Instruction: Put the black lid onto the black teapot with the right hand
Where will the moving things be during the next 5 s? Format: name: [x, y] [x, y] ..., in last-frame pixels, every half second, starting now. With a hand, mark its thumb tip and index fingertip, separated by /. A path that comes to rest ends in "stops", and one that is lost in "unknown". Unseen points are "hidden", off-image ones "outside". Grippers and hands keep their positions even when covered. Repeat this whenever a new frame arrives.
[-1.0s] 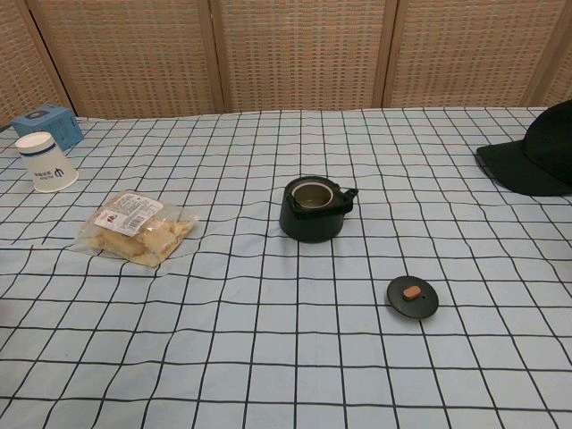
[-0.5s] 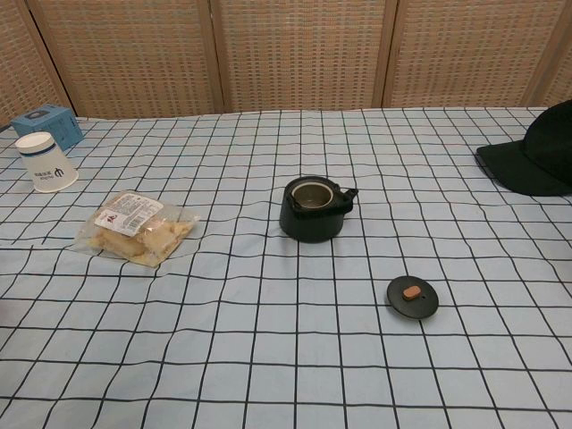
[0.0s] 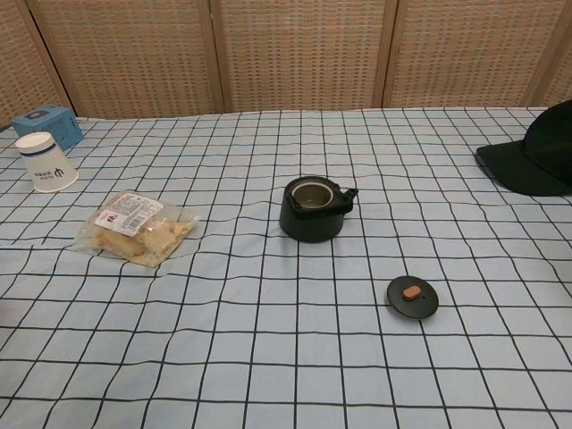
black lid with brown knob: [412, 298] [412, 298] [412, 298] [412, 298] [412, 298] [412, 298] [406, 282] [390, 224] [354, 175] [320, 171] [305, 174]
right robot hand: outside [569, 294]/[502, 196] [467, 307]/[420, 237] [430, 314]/[390, 252] [432, 324]/[394, 266] [423, 322]/[394, 275] [419, 306]/[388, 260] [401, 248]/[374, 200] [363, 197]/[339, 154] [328, 189]/[306, 152] [313, 190]/[293, 156]

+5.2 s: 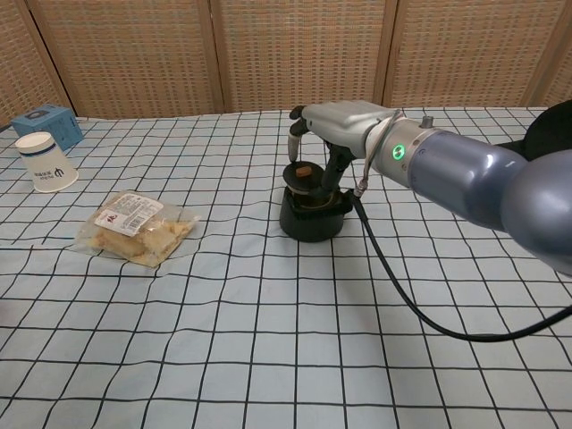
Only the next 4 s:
black lid with brown knob: [304, 177] [306, 187] [310, 191] stops
right robot hand: [312, 193]/[292, 160] [313, 201]/[293, 170] [316, 202]/[289, 158] [320, 179]/[291, 149] [328, 155]/[301, 156] [334, 176]/[311, 181] [323, 189]/[302, 196] [332, 186]/[304, 176] [382, 189]/[335, 118]

